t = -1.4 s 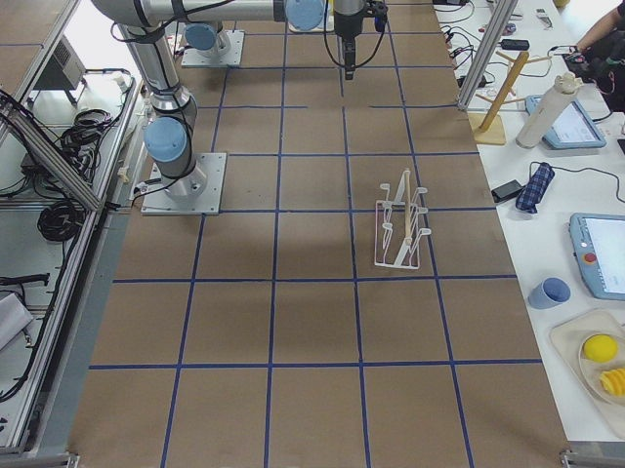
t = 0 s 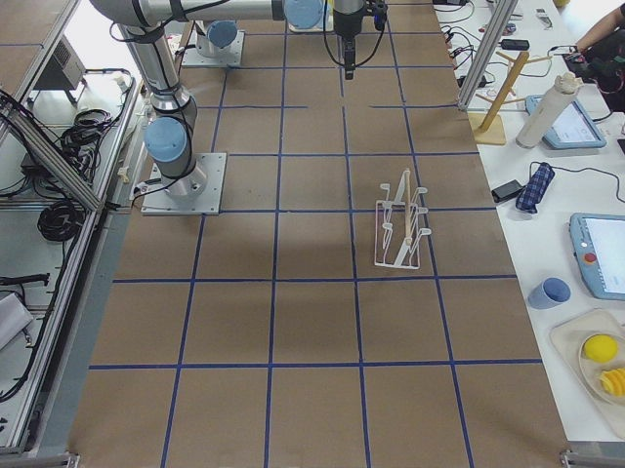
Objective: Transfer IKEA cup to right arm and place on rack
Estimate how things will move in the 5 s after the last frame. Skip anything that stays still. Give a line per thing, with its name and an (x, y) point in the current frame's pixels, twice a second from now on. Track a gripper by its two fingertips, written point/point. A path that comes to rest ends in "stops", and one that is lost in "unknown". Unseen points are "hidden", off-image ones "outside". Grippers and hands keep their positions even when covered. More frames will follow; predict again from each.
robot's left gripper: outside outside outside/(329, 3) (334, 0)/(326, 8) (333, 5)/(326, 12) (332, 7)/(326, 13) (331, 8)/(325, 14) (328, 12)/(328, 12) outside outside outside
robot's right gripper: (348, 60)/(349, 79) (348, 60)/(349, 79) (349, 60)/(350, 79) (350, 62)/(351, 82) (352, 68)/(349, 93) (351, 72)/(343, 102) (350, 69)/(340, 101) (348, 49)/(333, 80) (345, 27)/(326, 56) (341, 10)/(321, 37) (340, 8)/(320, 35)

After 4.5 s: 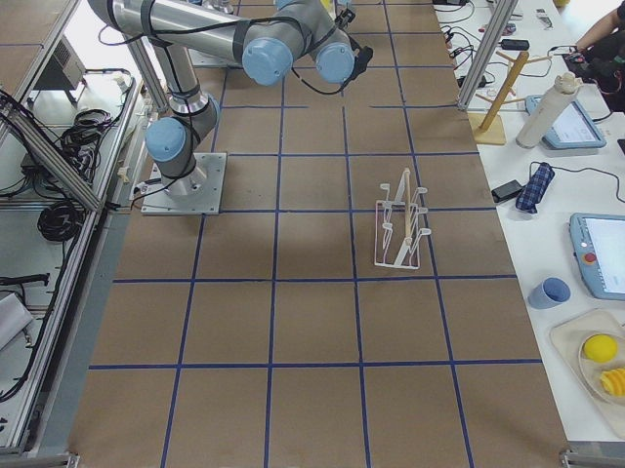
robot's left gripper: outside outside outside (351, 7)/(351, 7) (346, 14)/(346, 14) (341, 21)/(342, 20) (344, 19)/(344, 19) stops
robot's right gripper: (341, 10)/(322, 38) (340, 8)/(320, 35) (345, 7)/(324, 33) (348, 6)/(327, 30) (349, 6)/(329, 31) (356, 3)/(332, 23) (358, 10)/(330, 22) (359, 13)/(331, 23) (361, 13)/(333, 24) (361, 12)/(333, 23) (364, 8)/(336, 19)

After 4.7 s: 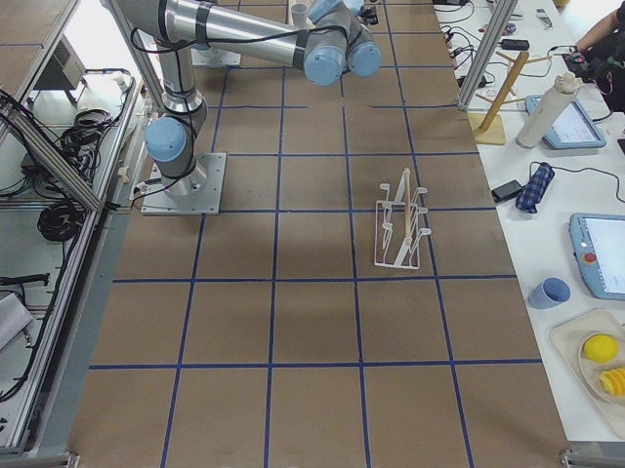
light blue cup: (353, 6) (354, 6) (354, 7) (355, 7) (355, 7) hidden hidden (348, 95) (359, 119) (372, 149) (375, 159)
robot's left gripper: (346, 16)/(347, 16) (346, 16)/(347, 15) (346, 15)/(347, 15) (344, 18)/(349, 12) (341, 21)/outside (342, 17)/(358, 1) (345, 9)/(358, 6) outside outside outside outside
robot's right gripper: (361, 10)/(334, 22) (365, 7)/(337, 19) (363, 8)/(343, 17) (364, 8)/(344, 18) (366, 9)/(347, 19) (360, 20)/(343, 34) (346, 50)/(334, 65) (353, 80)/(347, 95) (369, 105)/(371, 118) (380, 137)/(382, 151) (388, 152)/(390, 167)

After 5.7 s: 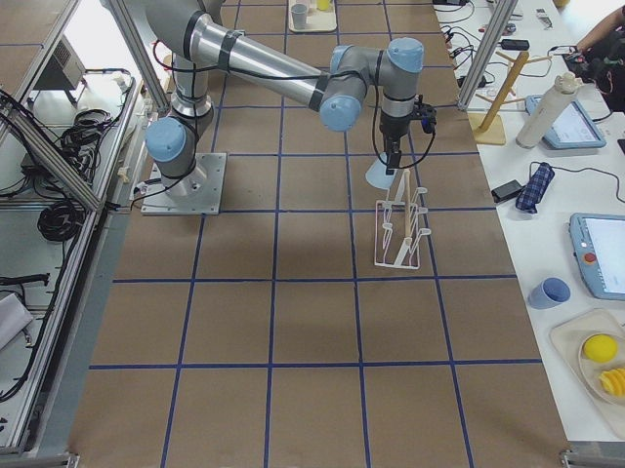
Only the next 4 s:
light blue cup: (381, 174) (381, 179) (381, 185) (385, 192) stops
robot's right gripper: (388, 159)/(390, 174) (387, 167)/(389, 181) (388, 172)/(390, 187) (389, 172)/(391, 189) (387, 153)/(390, 173) (370, 103)/(371, 125) (352, 64)/(353, 83) (344, 46)/(346, 64) (344, 45)/(347, 62)

